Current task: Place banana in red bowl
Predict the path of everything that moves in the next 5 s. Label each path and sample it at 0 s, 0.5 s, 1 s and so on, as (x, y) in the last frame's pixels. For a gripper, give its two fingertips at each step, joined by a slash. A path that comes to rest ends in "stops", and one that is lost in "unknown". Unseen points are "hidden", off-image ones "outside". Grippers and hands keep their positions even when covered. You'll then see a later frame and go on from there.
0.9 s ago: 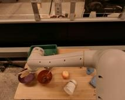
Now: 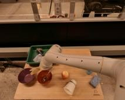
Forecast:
robot's right gripper: (40, 68)/(40, 66) (41, 65)/(40, 64) (41, 64)/(41, 63) (42, 69)/(40, 58) (42, 72)/(40, 56) stops

